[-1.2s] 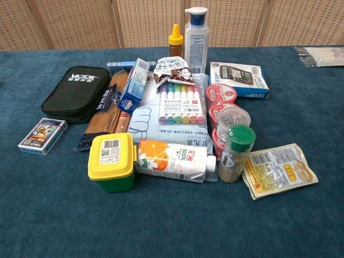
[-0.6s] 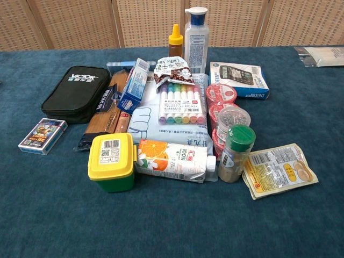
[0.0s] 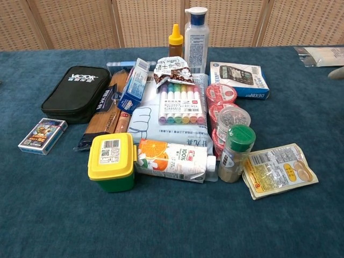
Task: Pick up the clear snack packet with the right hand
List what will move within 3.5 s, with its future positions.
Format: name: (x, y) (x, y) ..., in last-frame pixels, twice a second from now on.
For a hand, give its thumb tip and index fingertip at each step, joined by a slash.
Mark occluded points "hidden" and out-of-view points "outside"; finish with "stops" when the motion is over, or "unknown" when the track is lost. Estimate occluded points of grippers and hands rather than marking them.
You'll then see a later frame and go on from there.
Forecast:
yellow and clear snack packet: (278, 171) (278, 171) (278, 171) (277, 171) (276, 170) (282, 144) (300, 78) (303, 10)
right robot hand: (343, 129)/(329, 76) (342, 169)/(307, 113) (324, 192)/(285, 138) (308, 193)/(274, 144) (294, 189)/(267, 146) (298, 161)/(276, 119) (314, 96)/(297, 55) (324, 18)/(304, 0)

